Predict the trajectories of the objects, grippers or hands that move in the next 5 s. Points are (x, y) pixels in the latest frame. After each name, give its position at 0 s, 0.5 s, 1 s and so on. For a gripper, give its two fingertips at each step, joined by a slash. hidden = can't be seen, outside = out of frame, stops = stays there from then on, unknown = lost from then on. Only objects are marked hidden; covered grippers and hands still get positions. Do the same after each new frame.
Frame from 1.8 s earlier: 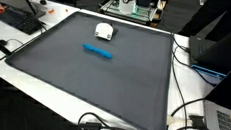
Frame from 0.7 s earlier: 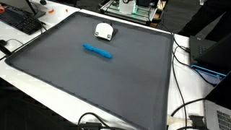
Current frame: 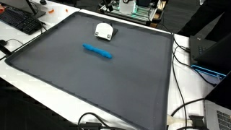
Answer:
white dough scraper: (104, 31) (104, 31) (104, 31) (104, 31) (104, 31) (103, 31) (103, 31) (102, 31) (103, 31) (104, 30) (104, 26)
gripper: (108, 8)/(111, 11) (111, 14)/(112, 19) (110, 20)/(109, 26) (109, 25)/(108, 30) (107, 26)/(106, 32) (107, 29)/(105, 33) (107, 31)/(106, 32) (106, 32)/(106, 32) (106, 31)/(106, 31) (108, 30)/(108, 30) (108, 27)/(108, 27)

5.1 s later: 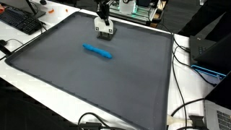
white dough scraper: (104, 25) (106, 18) (107, 21) (106, 29) (105, 38) (105, 39) (106, 41) (107, 46) (107, 49) (106, 51) (105, 54)
gripper: (108, 25)/(108, 25) (111, 18)/(111, 18) (113, 18)/(113, 18) (110, 26)/(111, 26) (107, 33)/(107, 33) (106, 33)/(107, 34) (108, 35)/(109, 35) (110, 40)/(110, 40) (109, 44)/(109, 44) (108, 46)/(108, 46) (107, 47)/(108, 47)

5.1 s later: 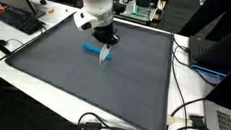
white dough scraper: (105, 54) (105, 53) (106, 53) (108, 51) (110, 50) (107, 48) (101, 45) (100, 46) (100, 47) stops
gripper: (107, 47)/(108, 48) (107, 48)/(108, 48) (108, 47)/(108, 47) (111, 45)/(111, 45) (113, 45)/(114, 45) (110, 42)/(111, 42) (104, 39)/(104, 39) (103, 40)/(103, 40) (103, 41)/(103, 41) stops

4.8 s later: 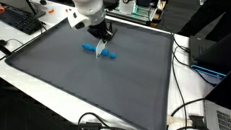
white dough scraper: (101, 48) (101, 49) (101, 49) (103, 49) (104, 49) (105, 48) (103, 47) (100, 45) (97, 45) stops
gripper: (103, 42)/(104, 42) (104, 43)/(104, 43) (104, 43)/(105, 43) (105, 43)/(105, 43) (106, 43)/(107, 43) (108, 43)/(109, 43) (107, 42)/(107, 42) (102, 39)/(102, 39) (99, 39)/(100, 39) (99, 40)/(99, 40) (99, 41)/(100, 41)

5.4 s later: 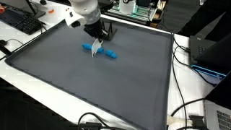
white dough scraper: (97, 47) (97, 47) (98, 47) (98, 47) (100, 46) (100, 46) (98, 44) (92, 41) (89, 41) (90, 43) (90, 44)
gripper: (99, 41)/(100, 41) (100, 41)/(100, 42) (100, 42)/(101, 42) (101, 41)/(102, 42) (103, 41)/(104, 41) (103, 41)/(104, 41) (101, 38)/(101, 38) (94, 36)/(94, 36) (92, 36)/(92, 36) (93, 38)/(93, 38) (93, 38)/(94, 39)

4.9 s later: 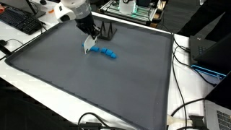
white dough scraper: (90, 44) (91, 44) (91, 45) (92, 45) (93, 44) (94, 43) (91, 38) (94, 31) (99, 25) (103, 25) (104, 28)
gripper: (93, 38)/(94, 38) (93, 39)/(94, 39) (94, 39)/(94, 39) (95, 39)/(95, 40) (97, 39)/(97, 39) (96, 38)/(97, 38) (94, 33)/(95, 34) (99, 26)/(99, 27) (104, 23)/(105, 23) (108, 24)/(108, 24) (108, 27)/(108, 27)

